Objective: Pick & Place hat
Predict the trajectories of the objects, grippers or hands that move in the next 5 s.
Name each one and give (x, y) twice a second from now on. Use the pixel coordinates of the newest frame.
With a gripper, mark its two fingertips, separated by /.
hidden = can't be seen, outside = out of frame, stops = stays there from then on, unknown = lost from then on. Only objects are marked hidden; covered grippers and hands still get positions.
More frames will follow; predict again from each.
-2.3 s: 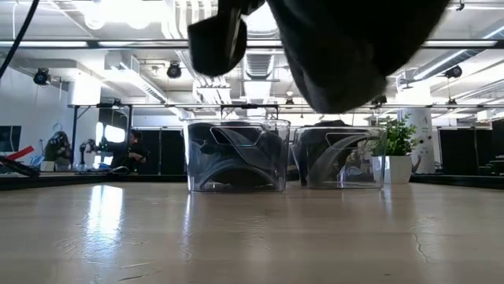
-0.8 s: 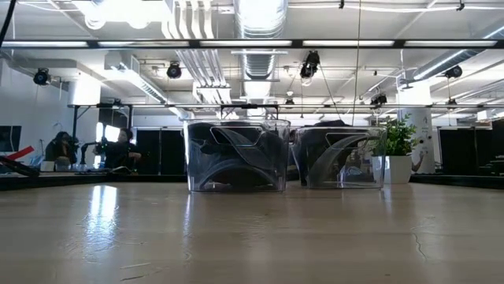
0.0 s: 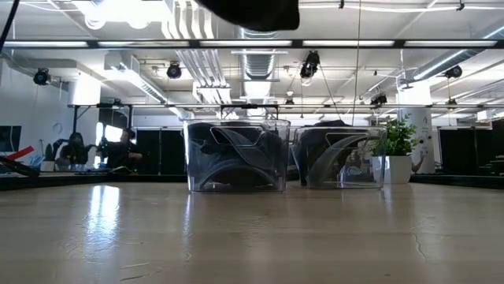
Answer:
black baseball cap: (252, 0) (284, 11) (327, 63) (427, 95) (449, 142) (425, 174) (422, 173) (415, 173) (407, 172) (381, 135) (350, 89)
robot's left gripper: outside outside (246, 9)/outside outside outside (244, 101)/(255, 66) (303, 141)/(316, 114) (330, 153)/(344, 134) (333, 159)/(347, 133) (316, 140)/(317, 140) (264, 26)/(264, 26)

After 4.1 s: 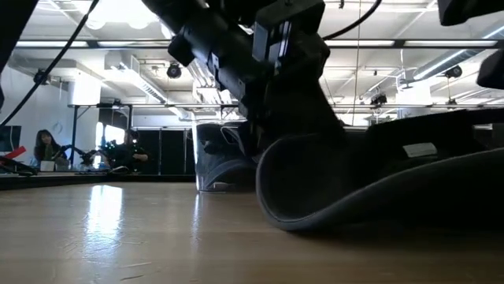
black baseball cap: (406, 172) (375, 126) (344, 80) (321, 40) (332, 30) (337, 31) (349, 42) (364, 55) (365, 50) (363, 26) (351, 55)
robot's left gripper: (331, 161)/(344, 141) (305, 120)/(305, 120) (261, 12)/(261, 12) outside outside outside outside outside outside outside (264, 17)/outside
robot's right gripper: outside outside outside outside outside outside outside (346, 8)/(347, 8) outside outside (354, 37)/(354, 37)

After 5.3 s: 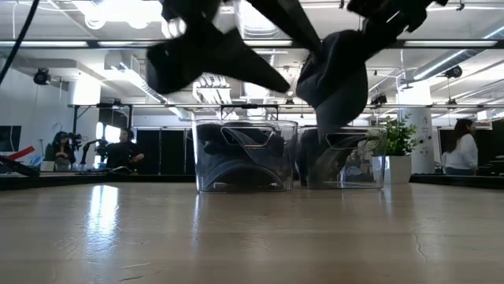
black baseball cap: (334, 85) (330, 95) (324, 105) (319, 120) (317, 128) (317, 131) (317, 134) (318, 138) (320, 141) stops
clear plastic bin with dark caps: (245, 155) (245, 155) (245, 155) (244, 155) (240, 155) (233, 155) (226, 155) stops
clear plastic bin with dark caps: (340, 157) (341, 157) (341, 157) (341, 157) (338, 157) (332, 157) stops
robot's left gripper: (285, 82)/(315, 47) (335, 70)/(358, 37) (331, 81)/(353, 53) (322, 96)/(345, 70) (316, 104)/(339, 80) (315, 106)/(338, 84) (315, 106)/(337, 85) (315, 106)/(338, 84) (318, 65)/(338, 39) outside outside
robot's right gripper: (344, 70)/(344, 70) (342, 59)/(342, 59) (336, 79)/(336, 79) (335, 109)/(335, 109) (339, 140)/(338, 141) (353, 120)/(353, 123) (316, 88)/(317, 92) (314, 147)/(317, 148) (316, 101)/(318, 106) (373, 29)/(375, 36) (416, 46)/(414, 56)

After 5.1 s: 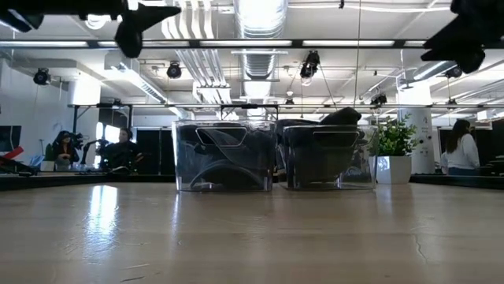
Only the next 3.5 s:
robot's left gripper: (182, 4)/outside (160, 19)/outside (161, 23)/(161, 4) (147, 41)/(147, 23) (127, 44)/(128, 28) (131, 81)/(134, 67) (135, 80)/(135, 73) (135, 81)/(135, 73)
robot's right gripper: (422, 56)/(420, 66) (406, 42)/(401, 56) (396, 44)/(388, 56) (398, 73)/(391, 84) (398, 76)/(391, 87) (397, 82)/(390, 92) stops

